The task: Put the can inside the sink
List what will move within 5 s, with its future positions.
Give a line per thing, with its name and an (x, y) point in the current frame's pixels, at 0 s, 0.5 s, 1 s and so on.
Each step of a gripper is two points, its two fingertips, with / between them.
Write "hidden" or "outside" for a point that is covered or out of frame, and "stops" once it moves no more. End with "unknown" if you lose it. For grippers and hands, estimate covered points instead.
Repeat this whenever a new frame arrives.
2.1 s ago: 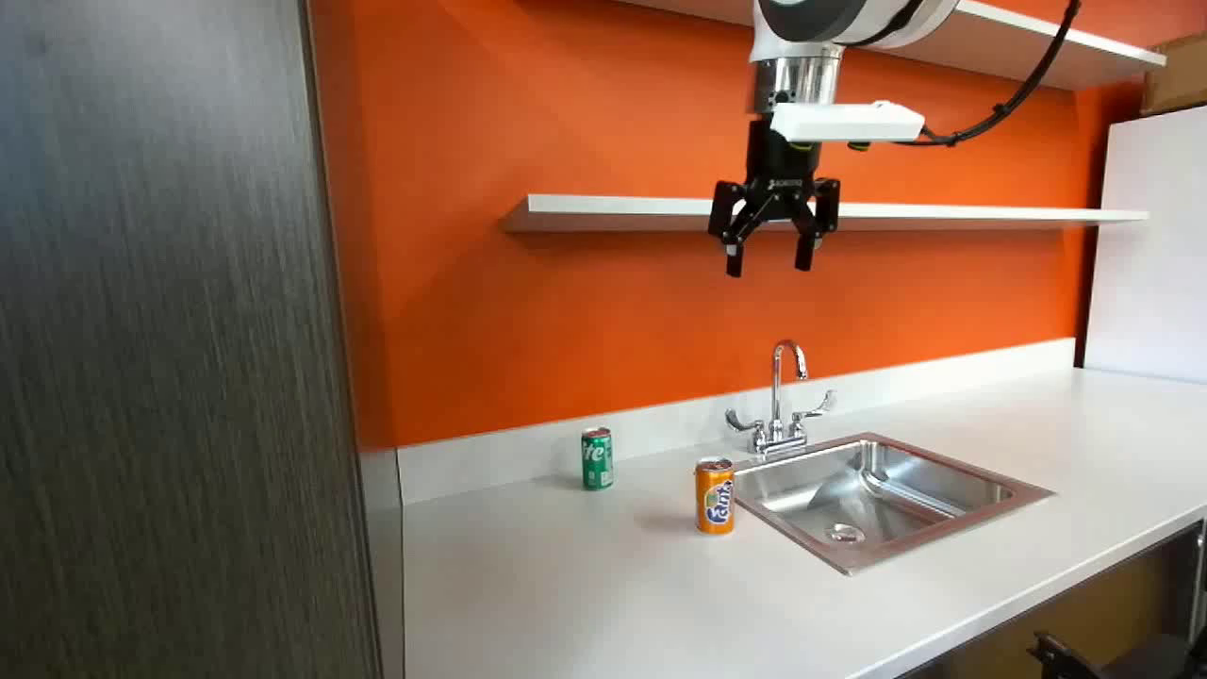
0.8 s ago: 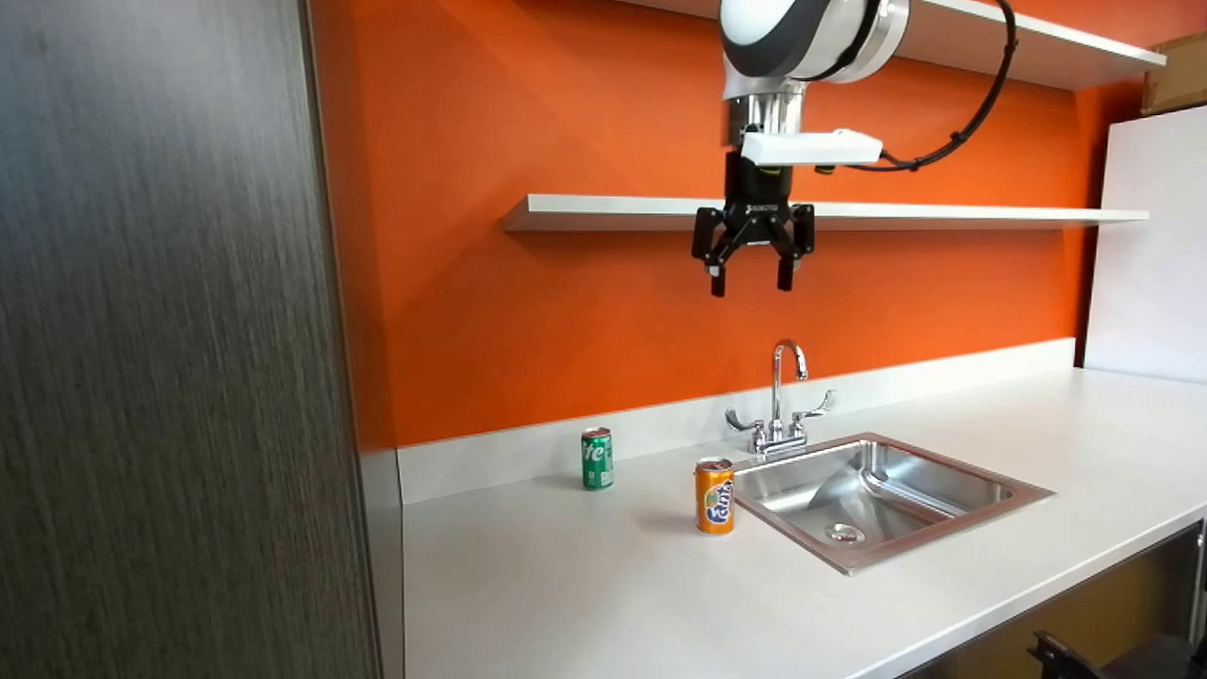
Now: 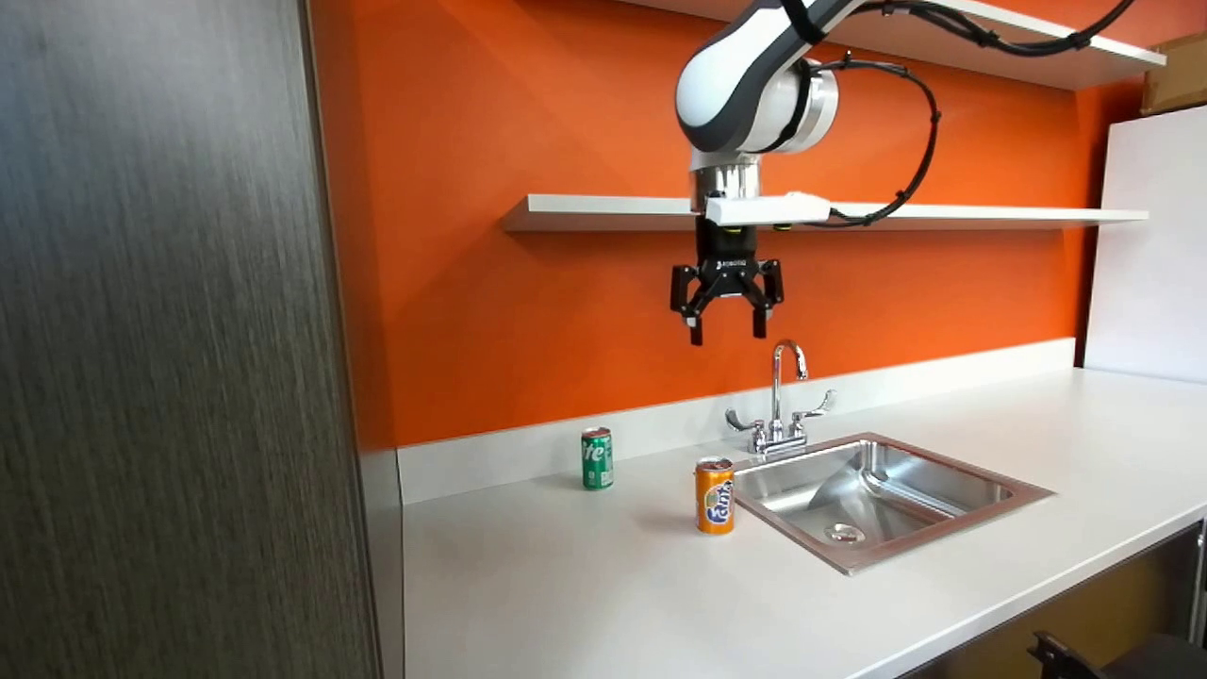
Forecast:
orange Fanta can: (715, 496) (715, 496) (715, 496) (715, 496) (715, 496) (715, 496) (715, 496) (715, 496) (713, 493) (710, 490) (707, 468)
gripper: (757, 337)/(701, 345) (743, 371)/(689, 379) (738, 404)/(685, 412) (734, 430)/(681, 436) (735, 457)/(682, 464) (737, 464)/(685, 469) (736, 472)/(683, 476) (738, 478)/(685, 482) (737, 481)/(687, 485) (729, 486)/(694, 488) (722, 462)/(687, 464)

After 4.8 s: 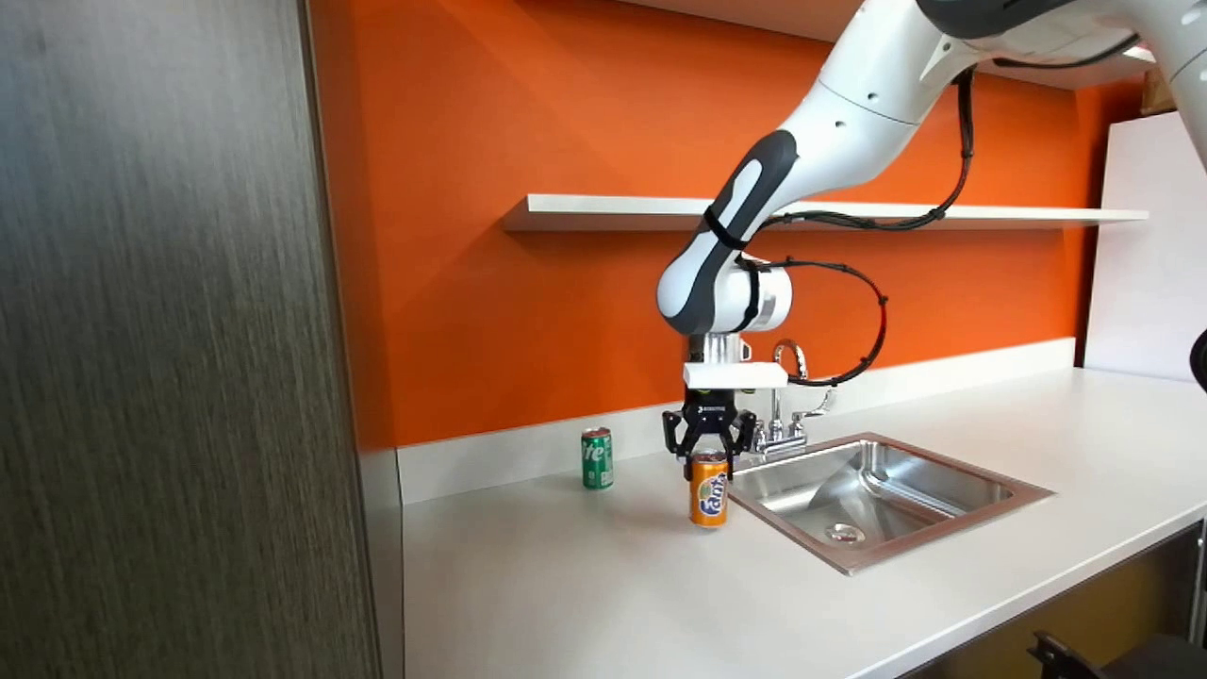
orange Fanta can: (709, 488) (704, 438) (721, 407) (778, 411) (817, 421) (850, 432) (851, 444) (846, 460) (832, 474) (814, 492) (806, 510)
gripper: (726, 479)/(691, 481) (721, 429)/(685, 431) (736, 395)/(699, 396) (796, 401)/(757, 401) (854, 415)/(812, 413) (878, 425)/(836, 421) (873, 435)/(833, 432) (867, 454)/(827, 451) (853, 469)/(815, 465) (832, 486)/(796, 481) (822, 508)/(788, 502)

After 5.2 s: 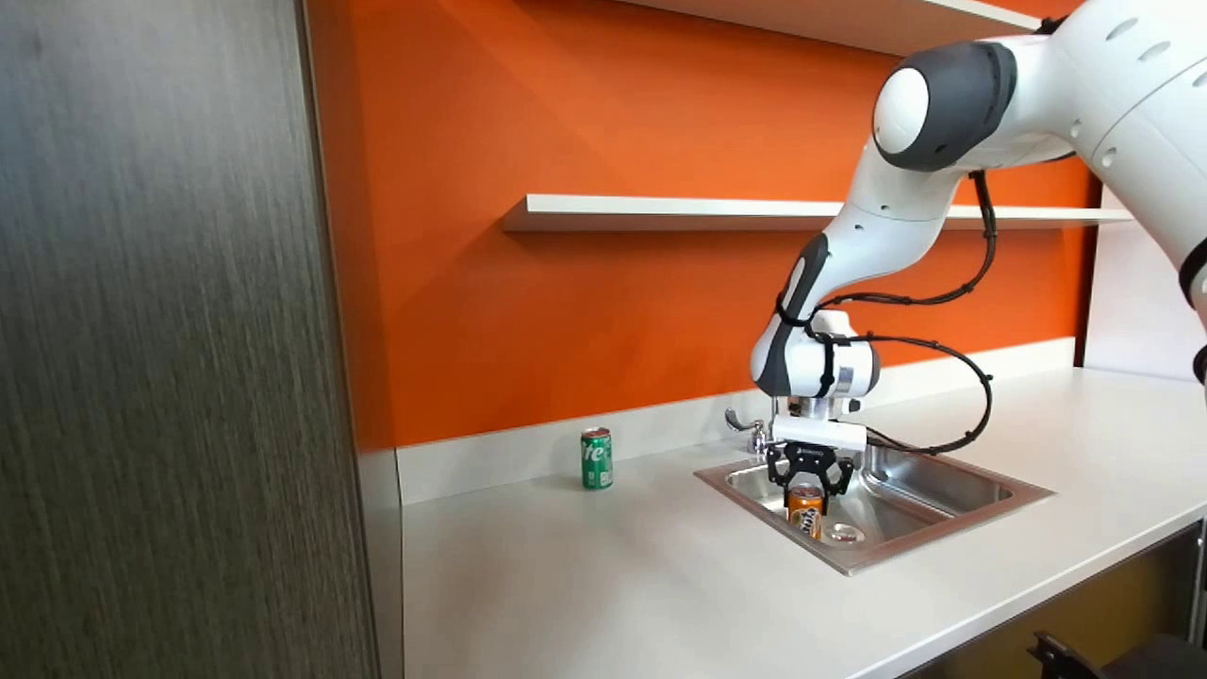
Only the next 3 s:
gripper: (823, 513)/(788, 508) (821, 517)/(787, 511) (827, 511)/(777, 503) (826, 503)/(775, 495) (841, 489)/(787, 485) (836, 470)/(782, 475) (817, 459)/(764, 469)

